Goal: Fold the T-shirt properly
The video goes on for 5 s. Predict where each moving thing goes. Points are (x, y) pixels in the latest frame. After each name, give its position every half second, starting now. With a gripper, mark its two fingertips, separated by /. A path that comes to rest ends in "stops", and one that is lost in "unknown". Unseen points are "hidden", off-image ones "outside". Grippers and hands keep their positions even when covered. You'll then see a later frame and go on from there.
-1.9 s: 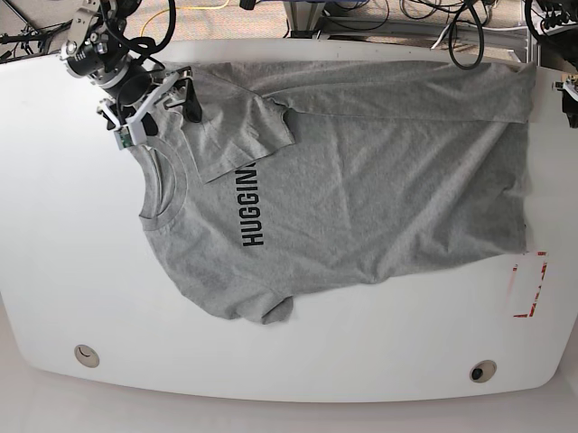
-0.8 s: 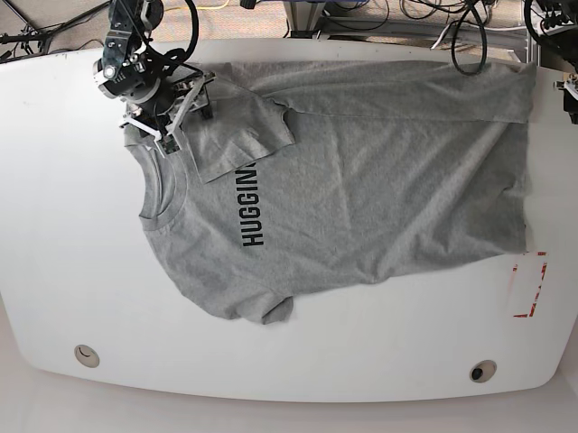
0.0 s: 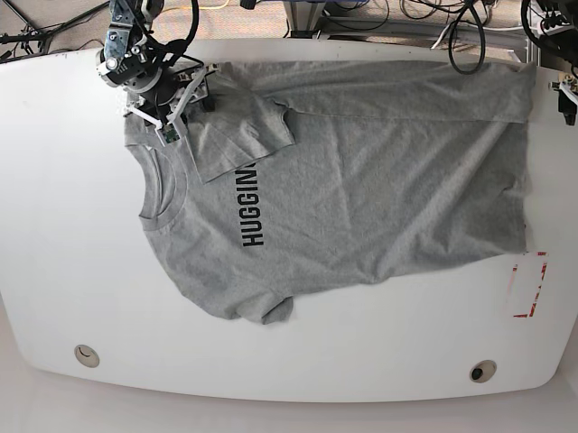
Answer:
robot's left gripper: outside/(573, 130) outside/(572, 130) outside/(572, 130) outside/(572, 130) (565, 142)/(530, 131) (543, 129)/(505, 116) (538, 125)/(502, 114) (518, 116)/(517, 115) (530, 123)/(529, 123) (535, 124)/(529, 121) (547, 120)/(547, 120)
robot's right gripper: (209, 115)/(186, 124) (197, 119)/(165, 130) (192, 115)/(168, 123) (183, 117)/(178, 119) (181, 118)/(180, 118) (181, 118)/(180, 118) (184, 119)/(183, 119) stops

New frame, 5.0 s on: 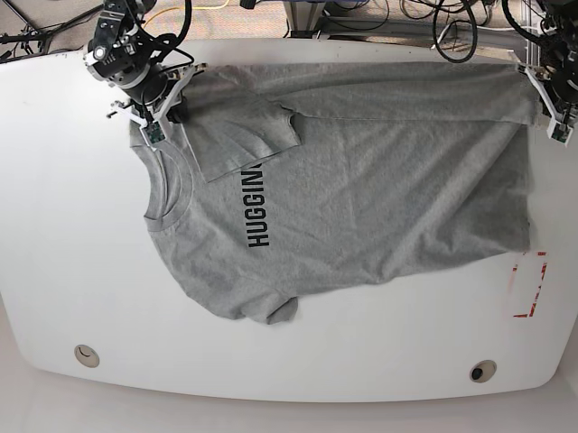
grey T-shirt: (334, 178) (334, 179) (335, 180) (335, 180) (335, 180) (335, 180) (336, 181) (336, 183) (336, 191) stops
robot's left gripper: (547, 120)/(547, 120) (553, 136)/(553, 136) (567, 147)/(544, 138) (547, 133)/(520, 123) (537, 129)/(527, 125) (526, 125)/(523, 123) (540, 131)/(539, 130) (545, 137)/(544, 136) (553, 147)/(552, 147) (538, 164)/(537, 164) (535, 169)/(534, 168)
robot's right gripper: (184, 123)/(182, 123) (186, 127)/(185, 127) (185, 135)/(184, 135) (185, 135)/(184, 135) (186, 134)/(185, 134) (186, 134)/(185, 134) (186, 134)/(184, 135) (194, 145)/(193, 145) (182, 159)/(180, 160) (179, 166)/(178, 167) (178, 168)/(177, 168)

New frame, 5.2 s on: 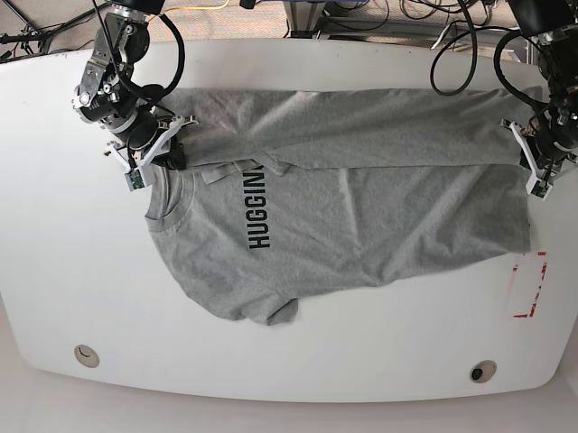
grey T-shirt: (335, 193) (333, 193) (332, 193) (331, 193) (331, 193) (331, 193) (331, 194) (331, 194) (333, 194) (332, 185) (326, 171)
robot's left gripper: (524, 171)/(523, 171) (523, 184)/(503, 172) (549, 180)/(520, 164) (576, 125)/(546, 117) (574, 117)/(544, 110) (562, 106)/(532, 101) (543, 111)/(513, 105) (535, 119)/(511, 115) (523, 122)/(517, 121) (534, 107)/(528, 105) (537, 97)/(531, 94)
robot's right gripper: (179, 171)/(178, 171) (190, 166)/(162, 174) (185, 152)/(144, 163) (164, 124)/(125, 130) (164, 118)/(127, 121) (155, 120)/(133, 122) (160, 120)/(138, 122) (168, 123)/(146, 125) (167, 122)/(147, 124) (158, 110)/(155, 110) (148, 89)/(145, 90)

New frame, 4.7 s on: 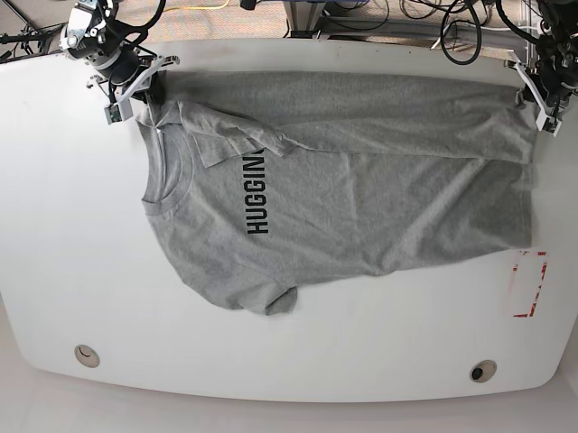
grey T-shirt: (331, 180) (322, 165) (316, 155) stops
robot's left gripper: (534, 105)/(528, 103) (537, 98)/(531, 95) (539, 92)/(530, 87) (561, 99)/(536, 88) (566, 113)/(541, 101) stops
robot's right gripper: (157, 100)/(154, 101) (133, 82)/(130, 82) (134, 78)/(126, 79) (149, 82)/(120, 88) (165, 118)/(137, 125) (200, 133)/(171, 144) (199, 128)/(173, 137) (193, 129)/(181, 133) (188, 130)/(186, 130) (195, 124)/(179, 130) (188, 127)/(186, 128)

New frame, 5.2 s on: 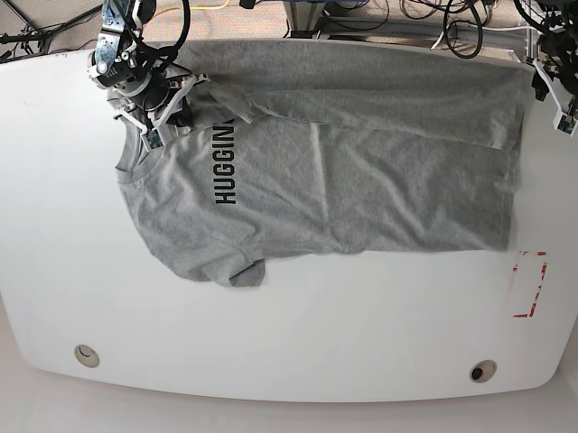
robot's left gripper: (566, 117)/(541, 105) (566, 117)/(541, 105) (565, 108)/(540, 97) (565, 109)/(540, 98) (565, 109)/(540, 98) (565, 109)/(540, 98) (565, 109)/(540, 98) (565, 109)/(540, 98) (566, 118)/(541, 107) (574, 132)/(549, 123) outside/(561, 126)
robot's right gripper: (187, 127)/(187, 127) (184, 134)/(183, 135) (182, 148)/(181, 149) (180, 163)/(180, 163) (179, 178)/(178, 178) (180, 181)/(179, 181) (203, 187)/(203, 187) (211, 182)/(181, 195) (171, 211)/(135, 220) (168, 261)/(134, 266) (174, 257)/(143, 259)

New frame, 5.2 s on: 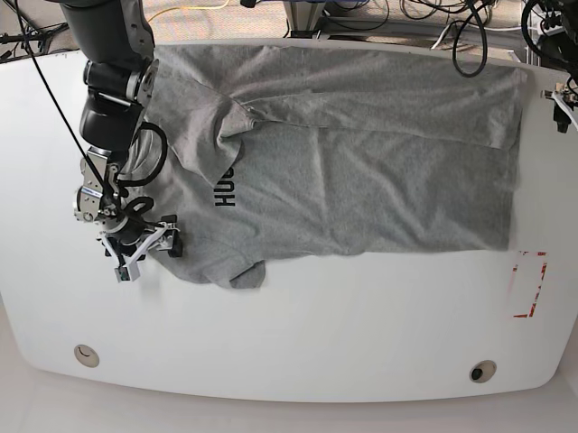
grey T-shirt: (315, 158) (315, 158) (315, 158) (315, 158) (315, 158) (315, 157) (314, 157) (314, 158) (313, 160) (311, 155) (310, 143)
robot's left gripper: outside/(564, 137) outside/(550, 203) (557, 241)/(523, 250) (522, 237)/(491, 247) (505, 247)/(472, 253) (485, 254)/(473, 255) (481, 249)/(480, 249) (492, 263)/(491, 263) (498, 269)/(497, 268) (499, 239)/(498, 239) (503, 209)/(502, 209)
robot's right gripper: (176, 258)/(145, 259) (165, 257)/(163, 257) (165, 255)/(163, 255) (165, 253)/(163, 253) (165, 253)/(163, 253) (164, 251)/(162, 251) (160, 248)/(158, 248) (152, 261)/(149, 261) (136, 267)/(134, 268) (132, 235)/(130, 236) (127, 196)/(124, 197)

